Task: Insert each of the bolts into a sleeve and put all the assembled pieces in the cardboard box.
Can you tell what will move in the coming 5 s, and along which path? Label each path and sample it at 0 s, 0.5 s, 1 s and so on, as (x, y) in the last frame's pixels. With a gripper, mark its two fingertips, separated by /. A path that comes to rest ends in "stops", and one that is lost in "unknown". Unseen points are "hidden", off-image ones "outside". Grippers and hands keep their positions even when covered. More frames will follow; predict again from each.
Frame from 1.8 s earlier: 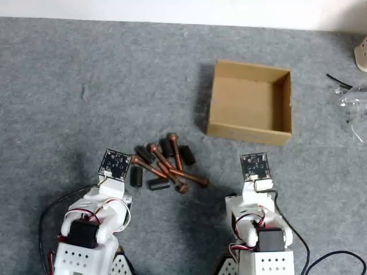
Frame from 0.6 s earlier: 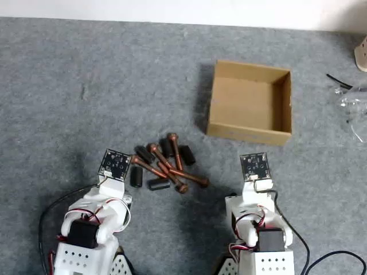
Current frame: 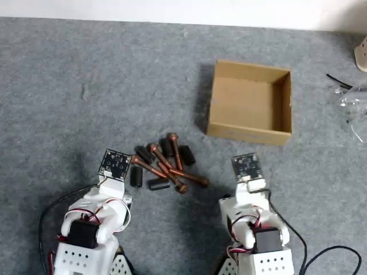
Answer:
left gripper: (111, 194)/(115, 195) (111, 194)/(115, 195) (105, 189)/(110, 189) (81, 151)/(91, 152) (87, 133)/(103, 134) (110, 146)/(126, 148) (102, 146)/(118, 147) (101, 146)/(118, 147) (98, 146)/(115, 146) stops
right gripper: (238, 195)/(244, 194) (243, 151)/(262, 148) (244, 122)/(269, 118) (232, 122)/(257, 120) (205, 145)/(229, 140) (192, 163)/(213, 154) (185, 164)/(204, 155) (180, 162)/(198, 153) (181, 159)/(197, 152) (181, 157)/(194, 152) (186, 153)/(197, 149)

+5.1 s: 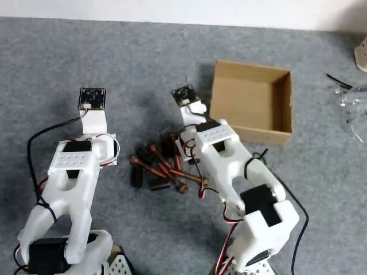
left gripper: (97, 146)/(114, 146) (98, 146)/(115, 146) (122, 151)/(139, 150) (133, 159)/(149, 156) (135, 163)/(150, 159) (134, 163)/(149, 159) (134, 164)/(149, 160) (134, 163)/(149, 159) (134, 164)/(147, 159) (134, 164)/(146, 160) (133, 164)/(142, 160)
right gripper: (187, 152)/(198, 148) (204, 153)/(216, 149) stops

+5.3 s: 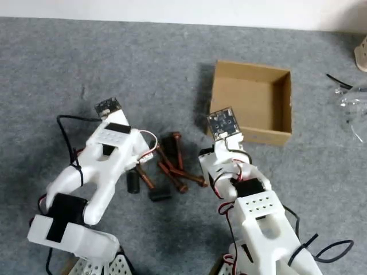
black sleeve: hidden hidden hidden hidden hidden hidden (210, 157) (202, 152) (193, 154) stops
copper bolt: (141, 172) (141, 173) (139, 173) (135, 173) (129, 173) (125, 168) (125, 156) (127, 149) (137, 120) (162, 129) (171, 137)
left gripper: (130, 164)/(137, 160) (130, 164)/(137, 160) (131, 164)/(137, 160) (127, 163)/(134, 160) (117, 162)/(125, 160) (113, 157)/(121, 155) (115, 146)/(124, 144) (116, 140)/(126, 138) (123, 114)/(137, 112) (148, 119)/(162, 117) (159, 127)/(173, 126)
right gripper: (205, 154)/(217, 150) (205, 154)/(217, 150) (205, 154)/(217, 150) (205, 154)/(217, 150) (205, 154)/(217, 150) (204, 154)/(217, 150) (202, 152)/(214, 147) (194, 144)/(205, 138) (184, 147)/(195, 141) (181, 148)/(193, 141) (181, 149)/(192, 141)

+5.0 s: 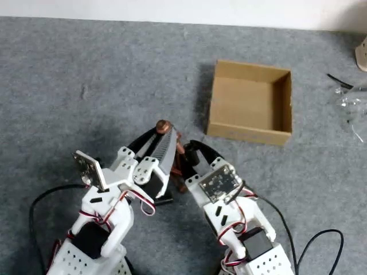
black sleeve: (192, 154) (192, 154) (188, 159) (186, 161) (183, 162) (183, 163) (186, 161) (189, 159) (192, 157) (199, 151) (211, 127)
copper bolt: (171, 137) (173, 135) (173, 137) (174, 144) (177, 152) (181, 158) (186, 161) (189, 160) (193, 158) (200, 152) (211, 127)
left gripper: (159, 127)/(173, 126) (159, 125)/(173, 124) (161, 127)/(174, 126) (163, 135)/(176, 134) (166, 142)/(178, 141) (163, 147)/(186, 147) (142, 141)/(179, 139) (117, 130)/(143, 121) (111, 128)/(121, 124) (109, 128)/(113, 129) (108, 133)/(112, 134)
right gripper: (181, 149)/(192, 141) (181, 149)/(192, 141) (177, 154)/(187, 145) (174, 156)/(184, 147) (173, 157)/(183, 148) (173, 157)/(184, 148) (175, 156)/(186, 147) (178, 154)/(188, 145) (181, 152)/(192, 143) (189, 146)/(200, 137) (202, 124)/(214, 116)

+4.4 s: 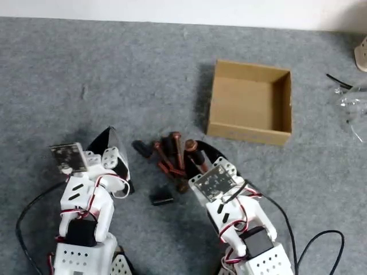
black sleeve: (197, 155) (208, 132) (220, 108) hidden (232, 119) (230, 117) (219, 108) stops
copper bolt: (197, 156) (209, 132) (220, 108) (234, 96) (232, 119) (230, 117) (219, 108) stops
left gripper: (109, 127)/(113, 128) (108, 132)/(112, 133) (107, 138)/(111, 138) (107, 139)/(111, 139) (107, 139)/(111, 139) (105, 139)/(109, 139) (99, 139)/(103, 139) (90, 139)/(94, 139) (86, 139)/(90, 139) (85, 139)/(89, 139) (83, 139)/(87, 139)
right gripper: (186, 150)/(197, 141) (199, 128)/(211, 120) (213, 106)/(225, 100) (228, 96)/(240, 92) (227, 119)/(240, 116) (221, 120)/(239, 117) (190, 137)/(208, 130) (169, 172)/(182, 159) (163, 204)/(168, 187) (163, 210)/(165, 192) (163, 209)/(166, 191)

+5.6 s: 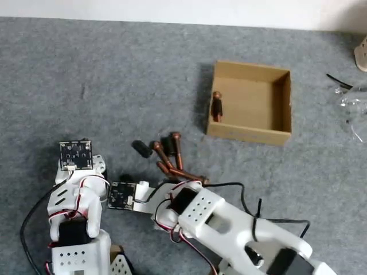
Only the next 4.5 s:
left gripper: (83, 139)/(87, 139) (75, 140)/(79, 140) (75, 140)/(79, 140) (74, 141)/(78, 141) (73, 141)/(77, 141) (73, 141)/(77, 141) (73, 141)/(77, 141) (74, 141)/(78, 141) (93, 138)/(97, 139) (135, 144)/(145, 150)
right gripper: (162, 209)/(165, 191) (161, 209)/(162, 191) (161, 208)/(161, 191) (160, 207)/(161, 192) (159, 205)/(160, 193) (167, 200)/(169, 189) (179, 193)/(184, 183) (192, 186)/(199, 176) (200, 183)/(209, 174) (215, 161)/(226, 156)

